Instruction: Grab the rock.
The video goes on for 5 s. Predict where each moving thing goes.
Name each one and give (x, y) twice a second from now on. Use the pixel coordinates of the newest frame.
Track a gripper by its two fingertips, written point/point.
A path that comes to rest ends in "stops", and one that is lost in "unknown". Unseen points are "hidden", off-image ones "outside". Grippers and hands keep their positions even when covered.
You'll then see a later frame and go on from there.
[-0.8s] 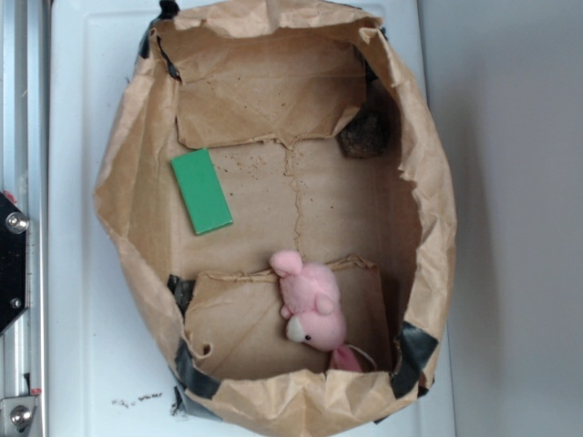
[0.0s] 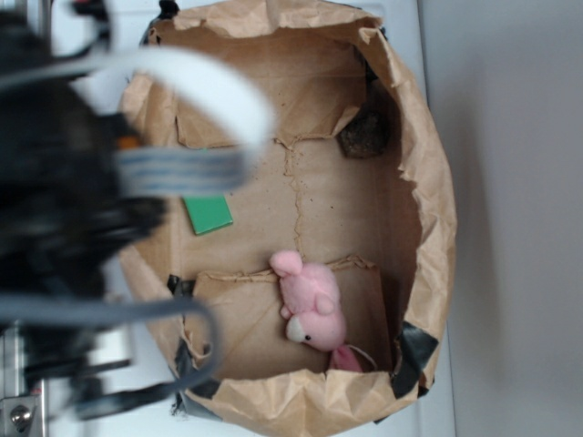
black robot gripper: (105, 332)/(87, 214) (251, 277)/(235, 172) (297, 248)/(282, 149) (317, 226)/(305, 129) (334, 213)/(322, 120) (340, 209)/(328, 117) (345, 208)/(334, 116) (351, 205)/(342, 115) (359, 198)/(350, 112) (367, 189)/(355, 108) (372, 187)/(360, 107)

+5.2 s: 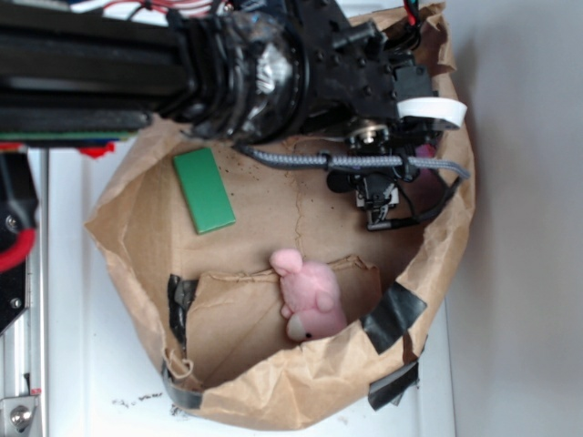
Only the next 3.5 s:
black robot gripper: (374, 186)/(363, 107) (377, 176)/(366, 111) (379, 164)/(370, 117) (351, 168)/(345, 115) (328, 155)/(322, 96) (297, 198)/(289, 136) (272, 217)/(265, 153) (267, 218)/(261, 155)

